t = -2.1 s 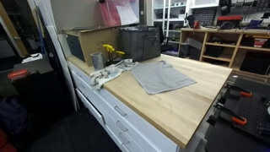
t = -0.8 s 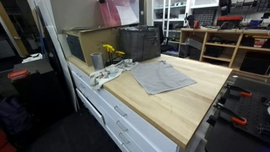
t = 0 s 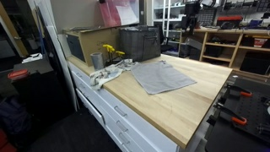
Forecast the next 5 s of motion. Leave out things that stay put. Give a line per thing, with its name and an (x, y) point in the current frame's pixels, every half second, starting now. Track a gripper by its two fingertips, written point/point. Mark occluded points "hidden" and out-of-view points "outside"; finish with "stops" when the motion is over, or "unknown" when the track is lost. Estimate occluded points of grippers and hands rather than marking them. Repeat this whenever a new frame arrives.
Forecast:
gripper: (190, 35)/(183, 37) (180, 52)/(171, 52) (180, 60)/(170, 61) (179, 62)/(169, 63) (181, 66)/(171, 67) (184, 70)/(173, 70) (188, 74)/(176, 74) (192, 76)/(180, 76) (195, 77)/(183, 77) (200, 81)/(187, 81) (201, 83)/(187, 82)

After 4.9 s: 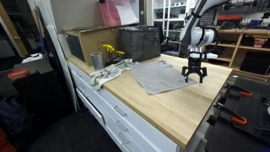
grey towel: (161, 77) (161, 77) (161, 77) (162, 77) (166, 78) (169, 78) (173, 79) (170, 75) (164, 72) (161, 72) (158, 72)
gripper: (201, 83)/(188, 83) (199, 81)/(188, 80) (193, 82)/(190, 81) (190, 77)/(189, 77) (193, 71)/(193, 71) (208, 79)/(207, 79) (214, 74)/(214, 74) (191, 49)/(191, 49) (167, 42)/(167, 42) (156, 45)/(155, 45) (148, 48)/(147, 48)

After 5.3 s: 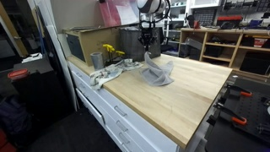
gripper: (147, 51)/(146, 51) (152, 52)/(145, 52) (162, 57)/(151, 57) (167, 68)/(157, 67) (174, 75)/(164, 74) (175, 78)/(165, 77) (174, 78)/(165, 77) (174, 80)/(167, 79) (171, 80)/(170, 80) (172, 79)/(171, 79) (176, 76)/(170, 76)

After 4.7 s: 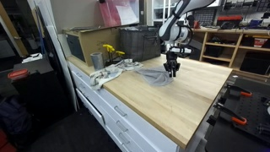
gripper: (174, 77)/(171, 77) (176, 77)/(169, 78) (173, 79)/(171, 80) (168, 74)/(167, 74) (157, 61)/(157, 61) (150, 56)/(147, 58) (151, 53)/(144, 58) (158, 60)/(150, 64) (159, 66)/(150, 70) (162, 73)/(157, 75) (156, 71)/(156, 71)

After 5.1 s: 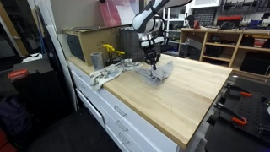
grey towel: (156, 73) (154, 73) (153, 74) (152, 75) (150, 78) stops
gripper: (155, 70)/(155, 70) (151, 70)/(151, 70) (144, 71)/(144, 71) (139, 71)/(138, 71) (143, 59)/(137, 59) (152, 49)/(144, 47) (166, 49)/(160, 48) (171, 51)/(165, 51) (172, 55)/(166, 55) (174, 60)/(168, 61) (176, 62)/(170, 63)

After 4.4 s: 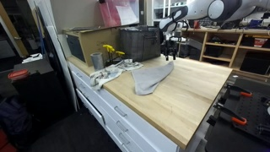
gripper: (174, 60)/(168, 61) (176, 61)/(169, 62) (176, 65)/(172, 66) (172, 64)/(171, 64) (171, 63)/(170, 63) (186, 55)/(180, 54) (184, 51)/(177, 50) (175, 59)/(168, 59) (174, 61)/(167, 62) (172, 62)/(168, 63) (171, 63)/(170, 63)

